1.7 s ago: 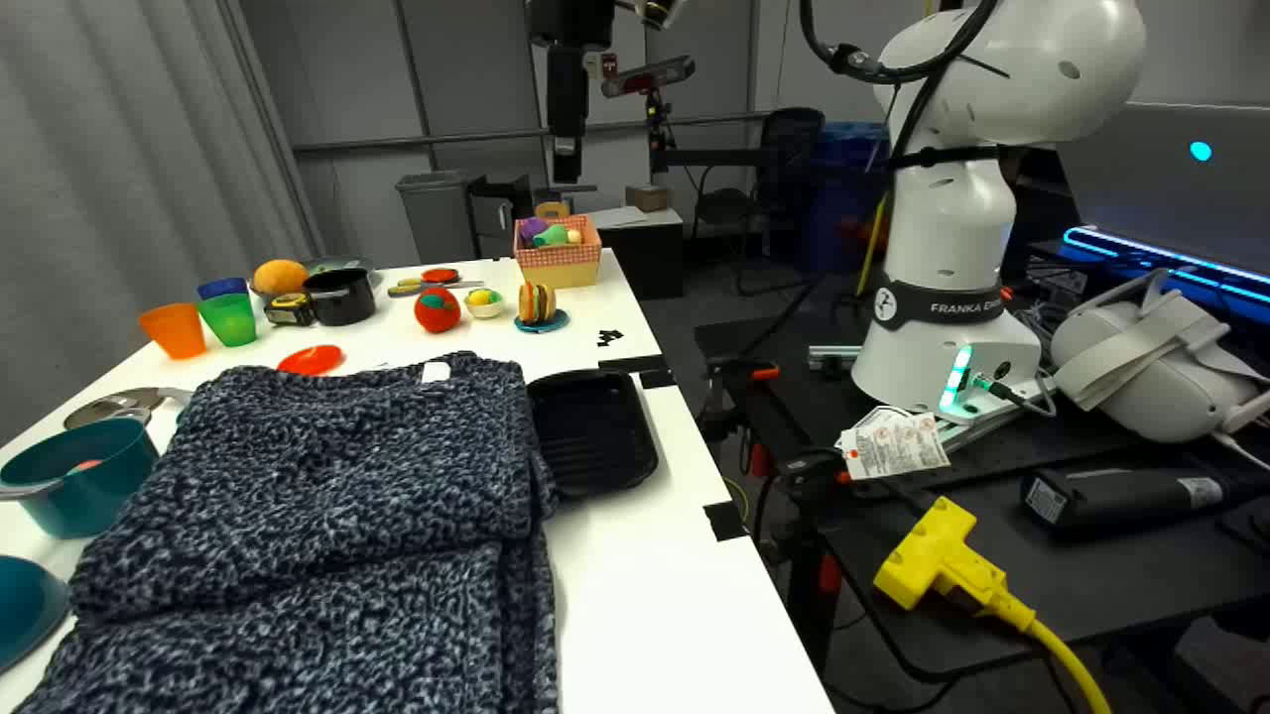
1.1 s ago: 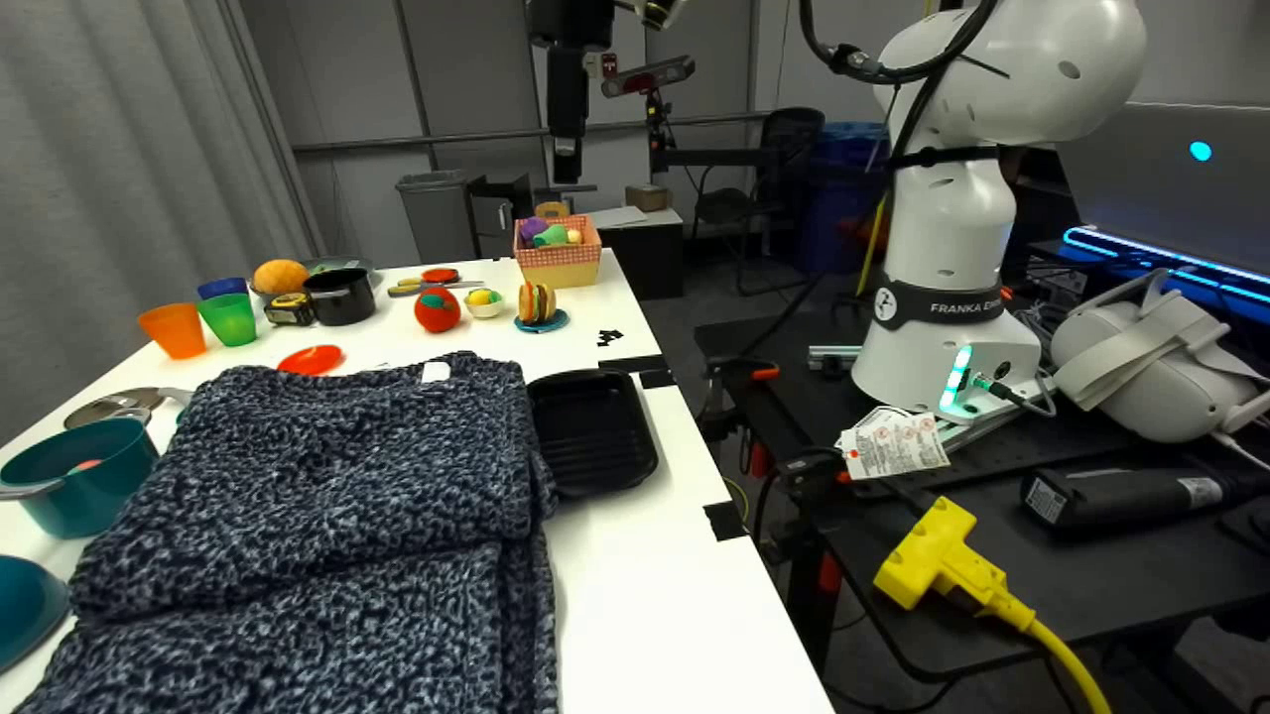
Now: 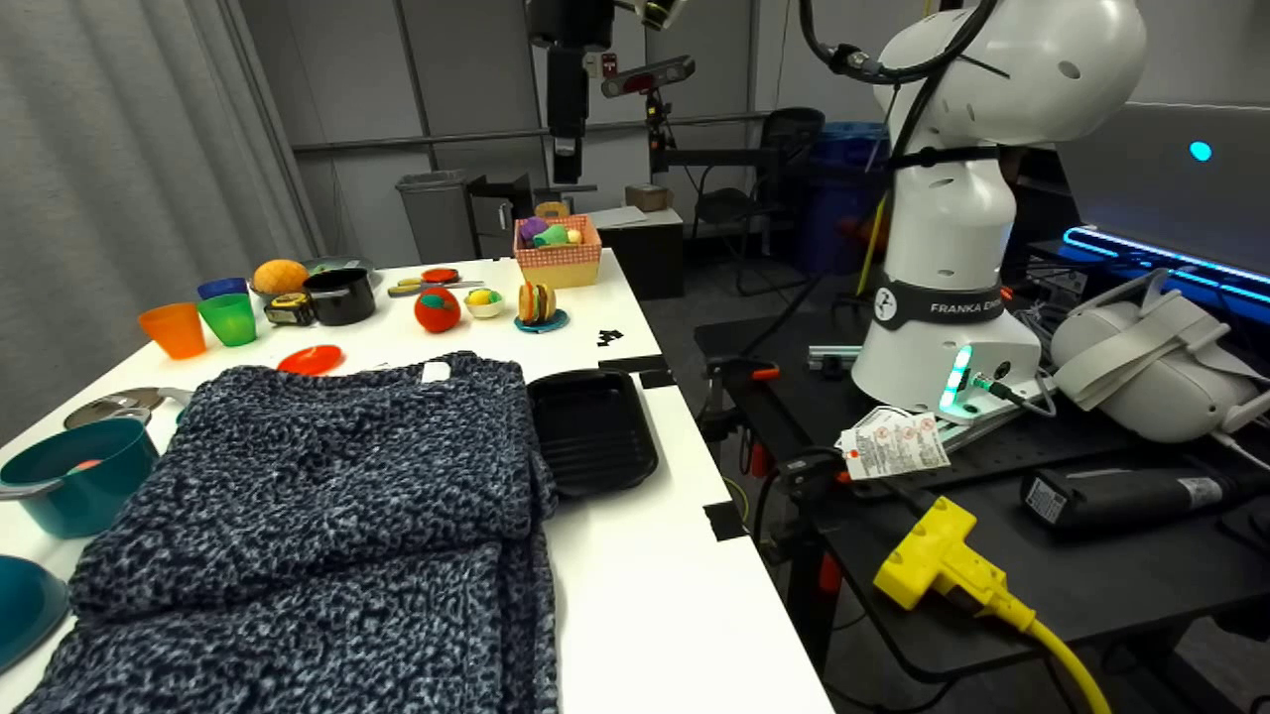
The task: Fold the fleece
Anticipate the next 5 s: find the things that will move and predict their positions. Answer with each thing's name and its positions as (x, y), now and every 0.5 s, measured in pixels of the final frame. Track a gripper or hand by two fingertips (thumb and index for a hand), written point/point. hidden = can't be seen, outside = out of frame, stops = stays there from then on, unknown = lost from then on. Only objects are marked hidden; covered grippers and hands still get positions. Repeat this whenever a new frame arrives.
gripper: (570, 174)/(565, 183) (570, 174)/(565, 183) (570, 174)/(565, 183) (576, 182)/(581, 192) (561, 230)/(578, 250) (560, 225)/(575, 243) (573, 264)/(605, 291) (582, 294)/(628, 327) (585, 303)/(637, 338) (568, 384)/(651, 432) (519, 446)/(610, 508)

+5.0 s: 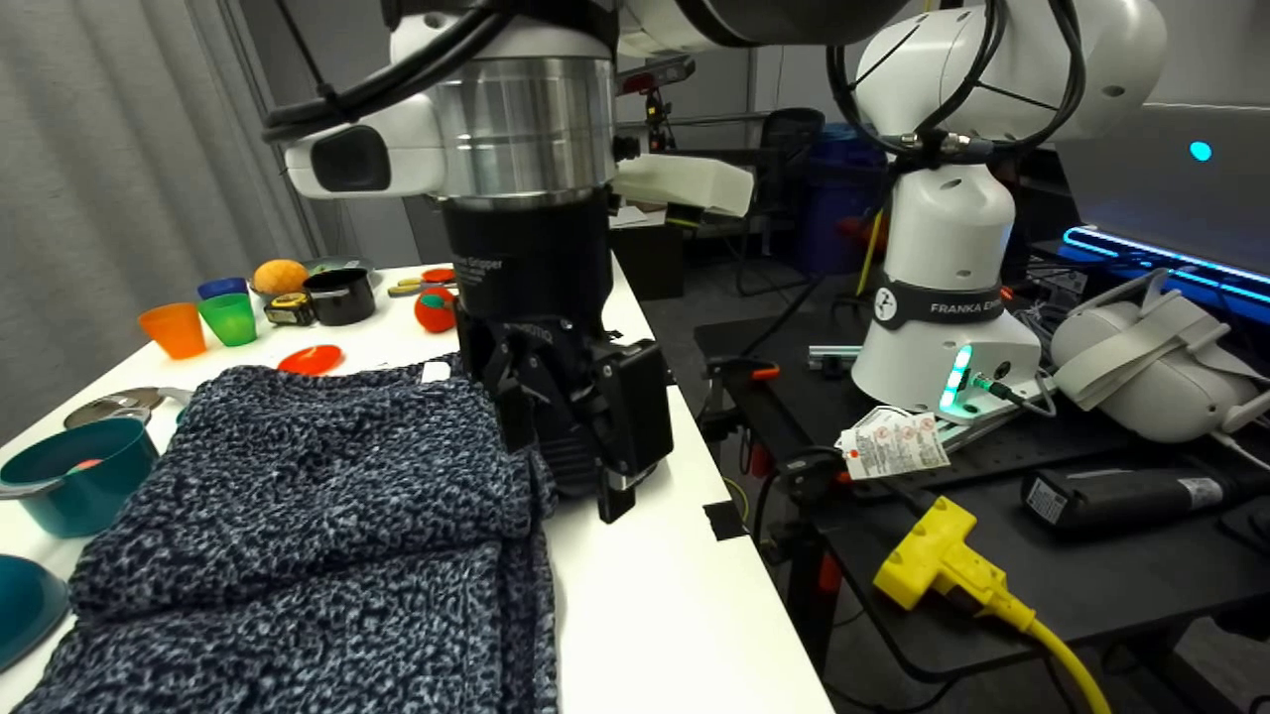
gripper: (519, 446)/(610, 508) (523, 456)/(615, 518) (477, 558)/(576, 637) (358, 696)/outside outside outside outside outside outside outside outside

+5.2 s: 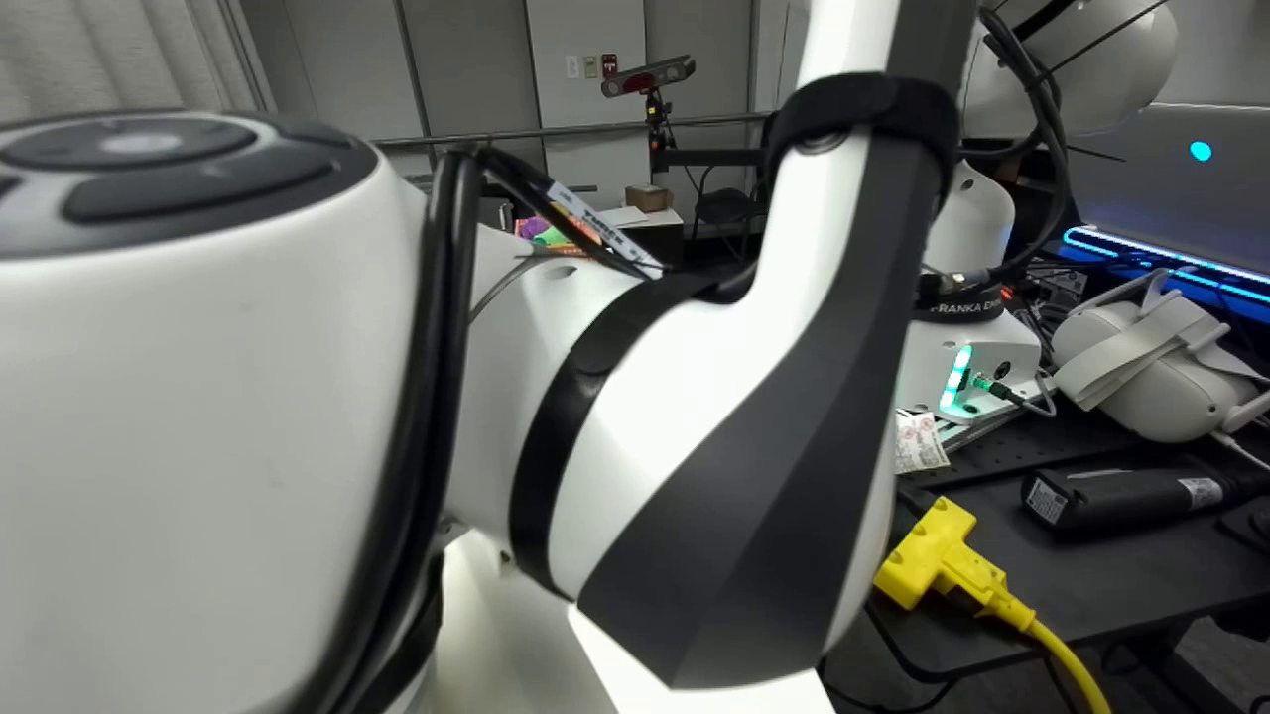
dark blue speckled fleece: hidden hidden hidden (321, 545) (319, 545) (305, 528) (311, 468) (341, 418) (327, 459) (312, 499) (312, 502)
human hand: outside outside outside outside outside outside (1221, 3)/(1203, 38) (1165, 8)/(1141, 69) outside outside outside
gripper: outside outside outside outside outside (443, 564)/(443, 564) (422, 338)/(422, 338) (459, 251)/(458, 252) (458, 237)/(450, 261) (444, 212)/(430, 251) (407, 220)/(411, 269)

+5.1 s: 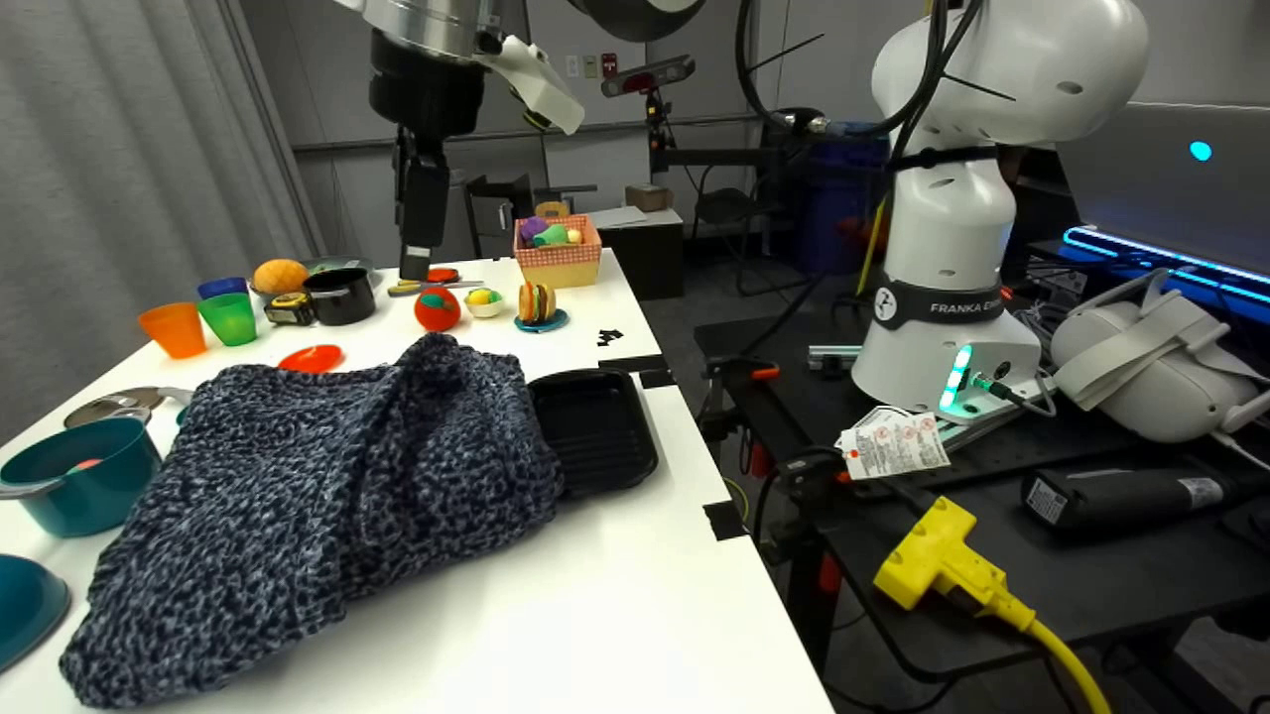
dark blue speckled fleece: (312, 502) (312, 502) (312, 502) (312, 502) (312, 502) (312, 502) (311, 502) (310, 503) (309, 504) (305, 471) (301, 438)
gripper: (405, 224)/(411, 274) (406, 227)/(414, 278) (393, 219)/(405, 277) (347, 312)/(377, 375) (312, 374)/(365, 434) (295, 412)/(373, 470) (327, 439)/(405, 487) (284, 440)/(365, 487) (272, 457)/(352, 506) (293, 478)/(333, 503) (242, 361)/(248, 365)

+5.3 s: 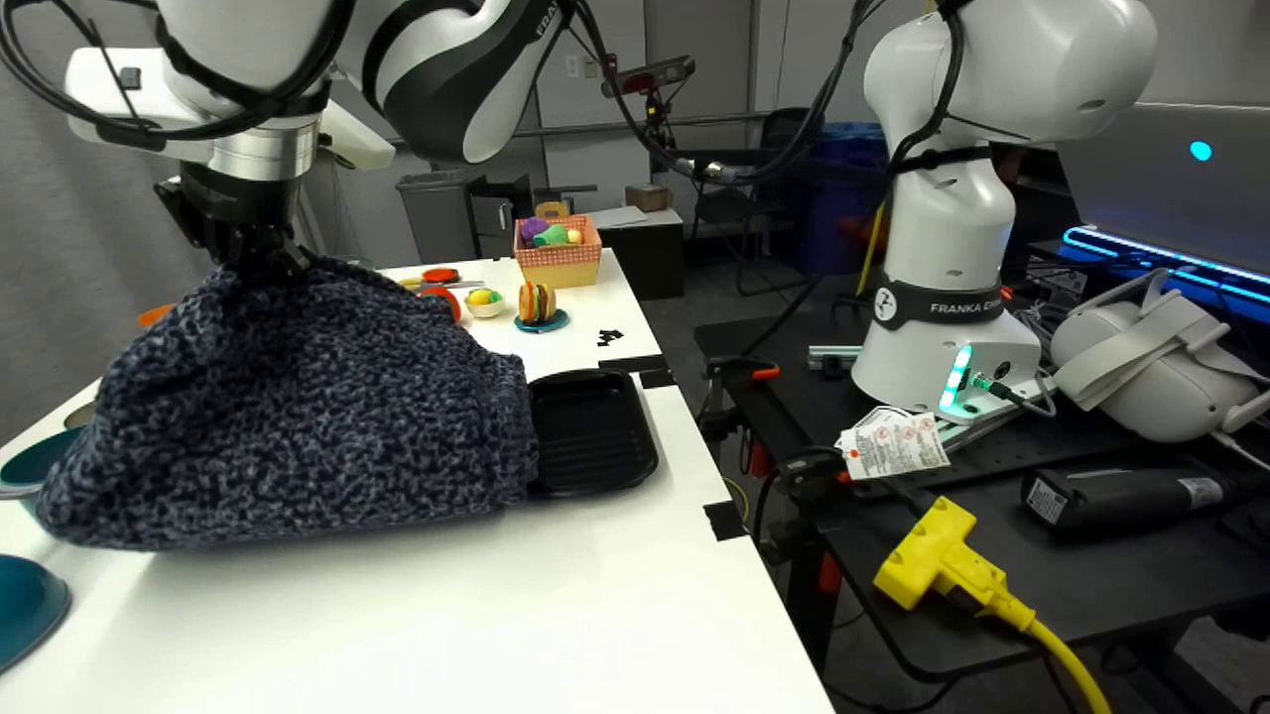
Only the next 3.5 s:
dark blue speckled fleece: (298, 416) (291, 464) stops
gripper: (232, 282)/(237, 286) (221, 235)/(269, 265) (210, 229)/(288, 283) (221, 210)/(271, 276) (271, 190)/(286, 258) (295, 163)/(272, 220) (284, 138)/(248, 186) (291, 145)/(247, 187)

